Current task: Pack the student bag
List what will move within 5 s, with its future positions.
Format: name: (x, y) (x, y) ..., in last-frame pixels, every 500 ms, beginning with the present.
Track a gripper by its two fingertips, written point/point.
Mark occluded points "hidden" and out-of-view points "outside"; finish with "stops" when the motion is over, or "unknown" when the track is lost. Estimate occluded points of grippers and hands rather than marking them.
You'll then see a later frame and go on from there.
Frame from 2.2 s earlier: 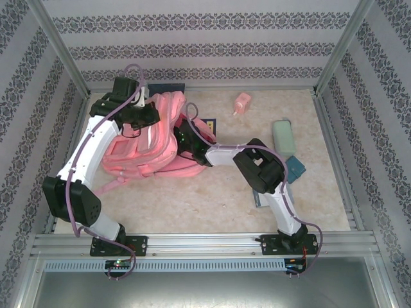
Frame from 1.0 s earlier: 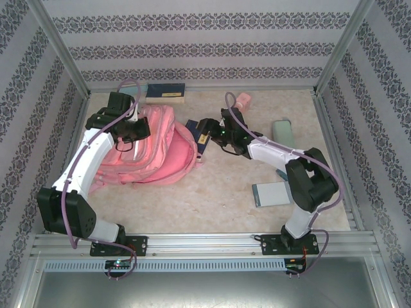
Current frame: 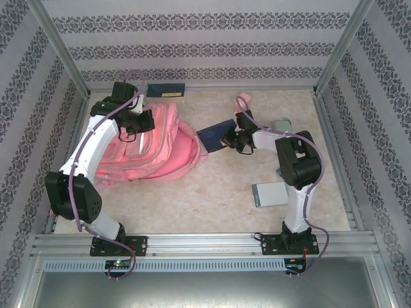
navy book with yellow label: (218, 135) (226, 137) (228, 136) (236, 144) (238, 146) (238, 146) (237, 144) (239, 143) (239, 142) (237, 143) (234, 143)
robot's left gripper: (152, 127)/(152, 126) (156, 130)/(159, 129) (161, 126)/(169, 125) (193, 132)/(200, 131) (212, 139)/(220, 138) (219, 139)/(227, 137) (221, 143)/(228, 142) (221, 144)/(227, 141) (227, 135)/(232, 131) (224, 138)/(229, 135) (220, 141)/(225, 138)
robot's right gripper: (224, 141)/(224, 141) (231, 143)/(232, 144) (216, 151)/(217, 152) (236, 163)/(240, 165) (251, 149)/(256, 152) (249, 149)/(254, 152) (245, 146)/(251, 149) stops

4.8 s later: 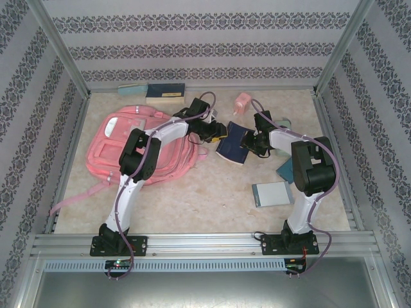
navy book with yellow label: (235, 143) (233, 143) (231, 143) (230, 143) (231, 143) (231, 142) (232, 142) (233, 133) (234, 123) stops
robot's left gripper: (221, 139)/(227, 136) (219, 140)/(225, 136) (217, 135)/(225, 135) (213, 139)/(221, 139) (216, 142)/(224, 142) (219, 145)/(225, 141) (225, 141)/(230, 138) (226, 141)/(227, 141) (228, 123)/(229, 122) (229, 121)/(230, 120) (218, 130)/(223, 126)
robot's right gripper: (243, 146)/(248, 149) (243, 146)/(249, 149) (240, 147)/(245, 150) (240, 147)/(245, 150) (240, 147)/(245, 150) (241, 145)/(246, 148) (239, 145)/(244, 148) (240, 140)/(248, 146) (242, 126)/(248, 138) (242, 119)/(243, 127) (243, 123)/(244, 124)

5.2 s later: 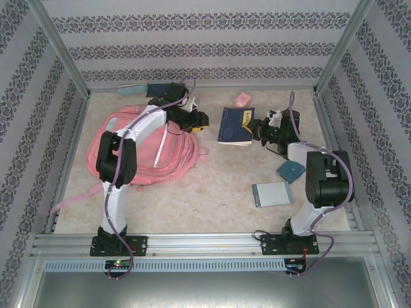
pink backpack: (143, 145) (143, 145) (143, 145) (147, 143) (154, 140) (160, 138) (164, 136) (163, 138) (160, 142) (157, 146) (153, 148)
navy book with yellow label: (236, 126) (231, 129) (227, 131) (216, 132) (196, 133) (181, 135) hidden hidden hidden hidden hidden
robot's left gripper: (203, 129)/(209, 126) (171, 143)/(180, 144) (172, 147)/(173, 147) (163, 126)/(164, 126) (154, 115)/(154, 115) (165, 109)/(166, 109) (170, 110)/(171, 110) (170, 111)/(171, 111) (171, 116)/(171, 116) (170, 130)/(170, 130) (164, 137)/(172, 136)
robot's right gripper: (244, 125)/(244, 126) (240, 128)/(240, 129) (236, 129)/(236, 130) (224, 134)/(224, 135) (199, 131)/(199, 132) (188, 133)/(189, 133) (168, 134)/(169, 135) (170, 133)/(176, 141) (188, 140)/(195, 148) (237, 137)/(245, 145) (245, 148)/(254, 155)

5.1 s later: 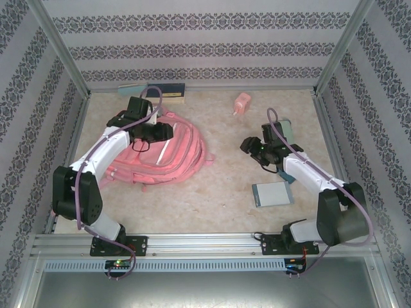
navy book with yellow label: (166, 92) (166, 92) (166, 92) (166, 93) (175, 101) (191, 114) (207, 127) (211, 131) stops
robot's left gripper: (164, 136)/(172, 135) (168, 105)/(174, 103) (169, 94)/(175, 88) (168, 94)/(172, 87) (177, 106)/(181, 99) (203, 132)/(209, 127) (187, 124)/(196, 117) (178, 114)/(187, 107) (186, 125)/(195, 119) (194, 136)/(200, 132) (195, 135)/(200, 132)
robot's right gripper: (244, 147)/(253, 154) (236, 136)/(246, 143) (231, 132)/(241, 139) (231, 134)/(240, 141) (229, 133)/(238, 139) (232, 131)/(241, 138) (233, 132)/(242, 139) (228, 136)/(236, 142) (218, 129)/(226, 133) (222, 123)/(231, 128) (218, 131)/(227, 135)

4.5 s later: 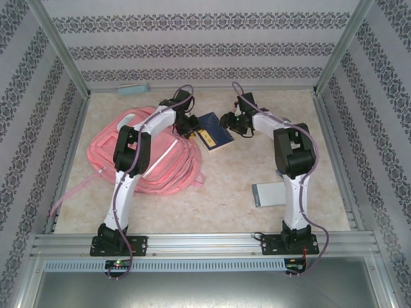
pink backpack: (146, 151) (146, 151) (146, 151) (146, 151) (146, 151) (146, 151) (147, 151) (154, 146) (156, 141) (157, 137) (158, 136)
navy book with yellow label: (213, 132) (211, 133) (210, 134) (217, 131) (222, 131) (224, 133) (226, 131) (221, 130) (200, 131) hidden hidden
robot's left gripper: (194, 136)/(200, 132) (194, 135)/(200, 132) (194, 135)/(200, 133) (185, 125)/(193, 123) (165, 150)/(175, 152) (166, 159)/(177, 165) (169, 158)/(170, 158) (166, 126)/(166, 126) (160, 118)/(161, 118) (162, 112)/(163, 112) (162, 110)/(162, 110)
robot's right gripper: (222, 125)/(231, 129) (217, 133)/(226, 137) (215, 134)/(216, 135) (223, 129)/(224, 130) (227, 133)/(228, 134) (228, 136)/(229, 137) (232, 133)/(233, 134) (228, 132)/(228, 133) (191, 131)/(192, 132) (167, 132)/(168, 133) (152, 132)/(155, 137)

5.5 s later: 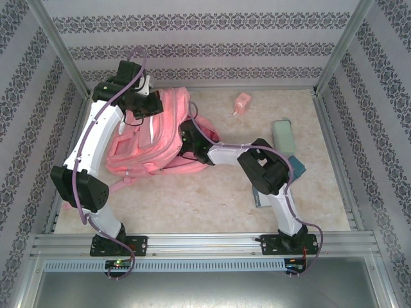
pink backpack: (158, 136) (159, 136) (159, 136) (159, 135) (166, 141) (170, 145) stops
robot's left gripper: (160, 110)/(161, 110) (163, 109)/(163, 109) (163, 108)/(164, 108) (164, 108)/(165, 108) (181, 115)/(182, 115) (187, 120)/(197, 117) (142, 100)/(151, 93) (130, 109)/(134, 96) (126, 101)/(126, 88) (125, 95)/(124, 84) (124, 93)/(123, 89)
robot's right gripper: (158, 135)/(165, 144) (173, 137)/(180, 145) (173, 148)/(174, 149) (165, 147)/(166, 148) (205, 137)/(209, 141) (225, 133)/(230, 137) (216, 126)/(222, 130) (213, 122)/(219, 126) (214, 124)/(221, 127) (215, 127)/(222, 131) (212, 128)/(219, 132)

